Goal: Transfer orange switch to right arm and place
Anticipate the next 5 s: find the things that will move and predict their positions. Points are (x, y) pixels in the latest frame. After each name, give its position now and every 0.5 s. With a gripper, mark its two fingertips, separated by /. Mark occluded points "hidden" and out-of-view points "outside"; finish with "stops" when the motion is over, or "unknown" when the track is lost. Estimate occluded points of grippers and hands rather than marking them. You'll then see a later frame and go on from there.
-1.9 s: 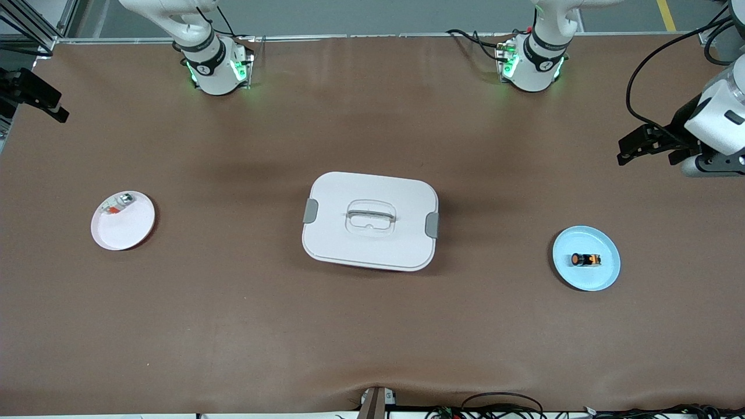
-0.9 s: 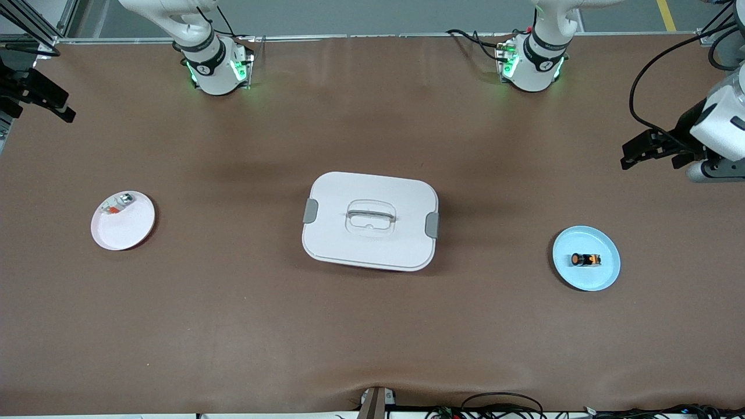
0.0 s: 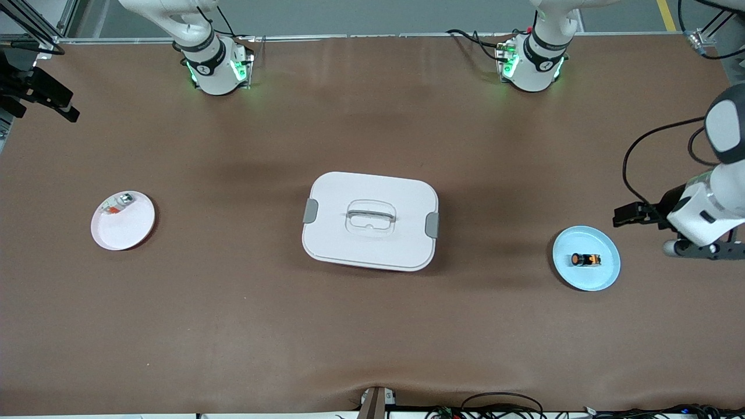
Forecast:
orange and black switch: (585, 260) (585, 260) (585, 260) (585, 260) (585, 260) (585, 260) (585, 260) (585, 260) (587, 258) (595, 243) (605, 207)
robot's left gripper: (616, 222)/(658, 224) (602, 246)/(638, 254) (589, 259)/(622, 266) (579, 256)/(610, 263) (578, 254)/(608, 259) (575, 255)/(605, 259) (570, 258)/(599, 260) (571, 259)/(595, 261) (572, 260)/(593, 262) (586, 247)/(609, 249) (596, 208)/(620, 210)

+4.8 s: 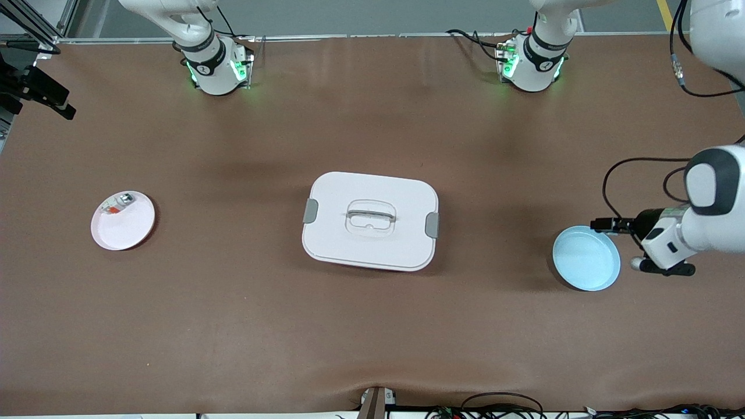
orange and black switch: (604, 225) (606, 173) (567, 150) (512, 121) (451, 97) (388, 90) (334, 102) (318, 114) (303, 126) stops
robot's left gripper: (593, 226)/(616, 228) (594, 173)/(619, 175) (554, 154)/(578, 152) (499, 122)/(522, 112) (432, 119)/(447, 93) (369, 115)/(380, 86) (321, 127)/(330, 97) (296, 147)/(303, 119) stops
robot's right gripper: (22, 110)/(72, 115) (20, 111)/(70, 116) (21, 111)/(70, 116) (19, 113)/(69, 118) (14, 114)/(64, 118) (32, 118)/(81, 119) (105, 109)/(144, 98) (179, 112)/(207, 96) (221, 130)/(242, 118) (266, 131)/(290, 118) (278, 135)/(302, 123)

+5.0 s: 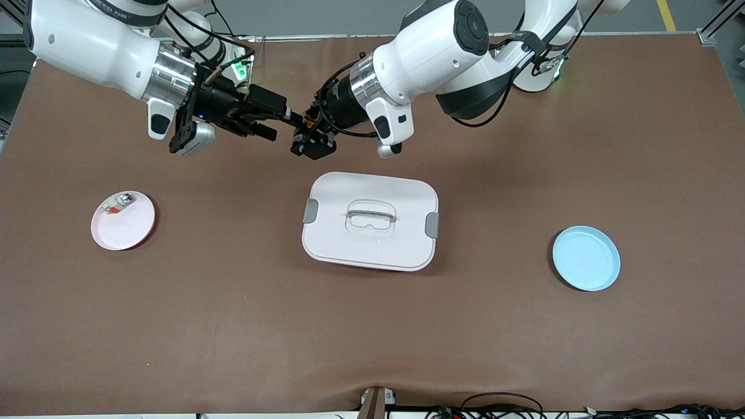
orange and black switch: (303, 126) (303, 126) (303, 126) (302, 126) (299, 129) (287, 144) (232, 161) (174, 177) (125, 183) (83, 187) (69, 203)
robot's left gripper: (295, 150)/(301, 121) (295, 150)/(302, 122) (295, 150)/(302, 122) (295, 150)/(302, 122) (294, 150)/(301, 121) (298, 158)/(306, 120) (357, 201)/(359, 159) (423, 215)/(427, 175) (503, 235)/(512, 198) (536, 230)/(560, 204) (550, 218)/(589, 204)
robot's right gripper: (277, 135)/(301, 122) (282, 136)/(307, 123) (291, 139)/(316, 127) (300, 138)/(317, 129) (304, 136)/(315, 129) (298, 141)/(309, 134) (236, 165)/(249, 154) (173, 181)/(186, 169) (122, 187)/(135, 174) (79, 193)/(91, 178) (63, 212)/(73, 197)

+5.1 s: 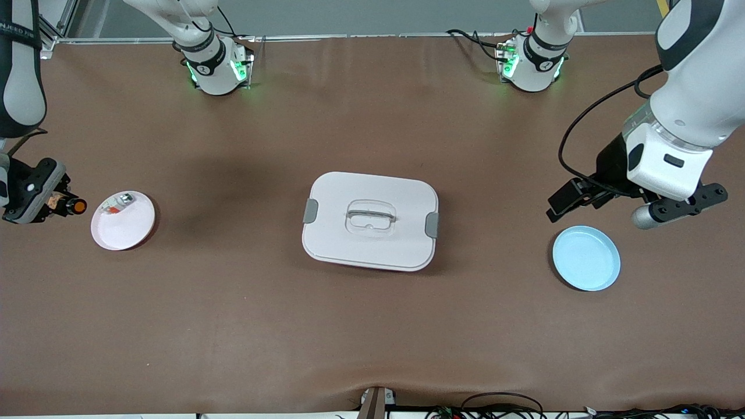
orange and black switch: (67, 205) (66, 211) (76, 214) (87, 216) (95, 217) (103, 217) (108, 219) (113, 220) (117, 221) stops
robot's left gripper: (553, 218)/(592, 206) (626, 227)/(671, 223) (656, 228)/(703, 227) (649, 234)/(697, 231) (641, 230)/(689, 226) (641, 228)/(689, 223) (641, 224)/(689, 221) (653, 203)/(701, 199) (645, 185)/(692, 181) (629, 180)/(677, 179) (632, 181)/(679, 180)
robot's right gripper: (62, 214)/(72, 198) (57, 220)/(65, 205) (71, 223)/(78, 209) (84, 224)/(90, 210) (92, 223)/(97, 210) (99, 227)/(105, 215) (103, 228)/(108, 216) (108, 228)/(113, 217) stops

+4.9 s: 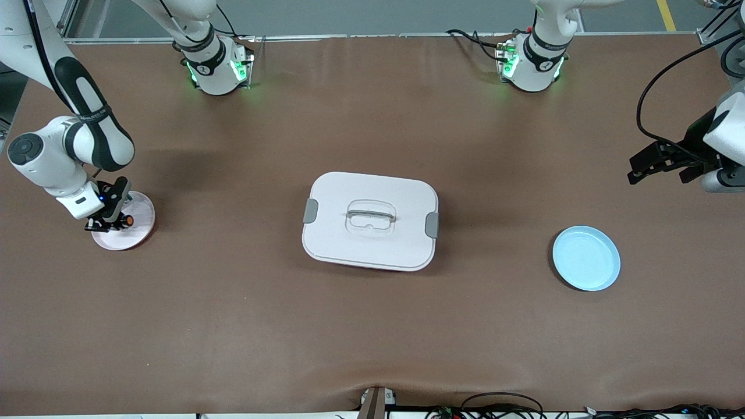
robot's right gripper: (114, 229)/(119, 217) (117, 231)/(122, 219) (111, 235)/(124, 210) (89, 223)/(106, 195) (61, 212)/(91, 187) (81, 201)/(116, 186) (91, 189)/(125, 183) (83, 175)/(124, 174) (89, 171)/(131, 174) (73, 130)/(118, 134) (71, 119)/(116, 124)

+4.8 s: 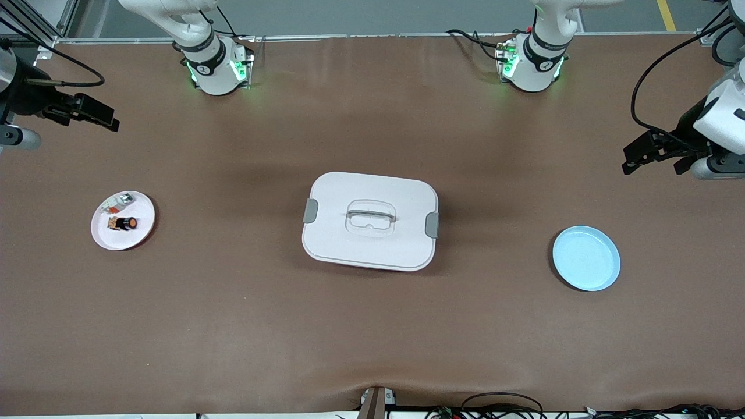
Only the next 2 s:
robot's right gripper: (71, 121)/(116, 126) (72, 118)/(116, 123) (67, 115)/(111, 120) (58, 112)/(101, 118) (50, 119)/(96, 120)

